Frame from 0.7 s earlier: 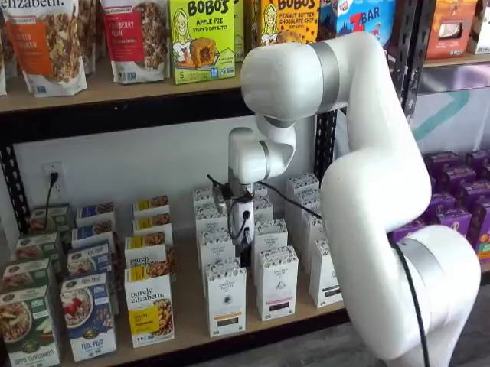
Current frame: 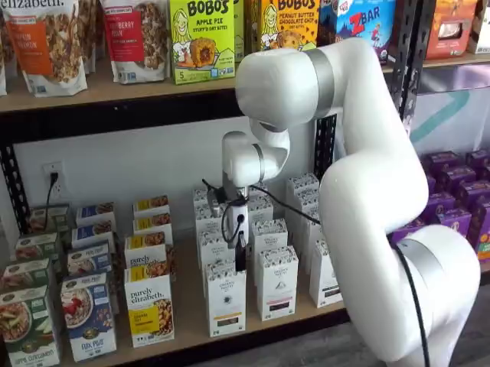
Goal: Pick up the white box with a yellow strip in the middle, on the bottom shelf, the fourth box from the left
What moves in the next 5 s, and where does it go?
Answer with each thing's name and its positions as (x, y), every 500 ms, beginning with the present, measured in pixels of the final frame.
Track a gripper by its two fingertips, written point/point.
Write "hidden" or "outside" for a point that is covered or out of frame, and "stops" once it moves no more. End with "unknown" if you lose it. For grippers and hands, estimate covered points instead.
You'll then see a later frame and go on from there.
white box with yellow strip: (226, 298) (226, 298) (226, 298) (226, 298) (226, 298) (226, 298) (226, 298) (228, 299) (231, 300) (237, 300) (243, 299)
gripper: (240, 267)/(233, 247) (238, 272)/(231, 251) (237, 276)/(230, 256) (238, 282)/(231, 261) (238, 285)/(231, 264) (238, 285)/(232, 268) (237, 284)/(233, 270) (238, 284)/(234, 271) (240, 286)/(236, 273) (248, 286)/(243, 273) (255, 283)/(250, 270)

